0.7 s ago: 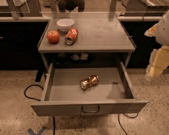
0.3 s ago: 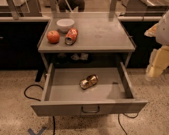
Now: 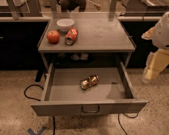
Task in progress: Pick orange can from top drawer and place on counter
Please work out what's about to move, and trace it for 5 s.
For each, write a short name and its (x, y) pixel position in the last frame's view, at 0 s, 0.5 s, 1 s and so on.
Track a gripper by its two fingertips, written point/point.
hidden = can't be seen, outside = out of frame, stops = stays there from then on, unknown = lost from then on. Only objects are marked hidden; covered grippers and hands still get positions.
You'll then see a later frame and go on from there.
robot gripper with yellow fingers: (146, 81)/(142, 37) (121, 91)/(117, 52) (105, 94)/(102, 58) (97, 90)/(95, 58) (96, 81)/(96, 54) (95, 81)/(94, 54) (92, 83)/(90, 56) (91, 84)/(89, 59) (92, 86)/(91, 63) (91, 89)/(91, 68) (89, 93)/(88, 72)

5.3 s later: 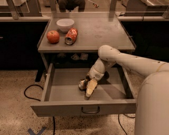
crumpled orange can: (88, 84) (86, 90) (86, 88) (88, 83) (93, 74) (94, 62) (95, 54) (97, 46) (100, 32) (100, 33) (105, 37)
robot gripper with yellow fingers: (88, 96)/(87, 75) (87, 94)/(86, 81) (87, 91)/(86, 83) (90, 86)/(89, 79) (95, 77)/(94, 70) (94, 66)/(93, 58) (95, 59)/(94, 51) (96, 50)/(96, 43) (99, 36)/(98, 29) (100, 37)/(99, 30) (105, 40)/(104, 34)

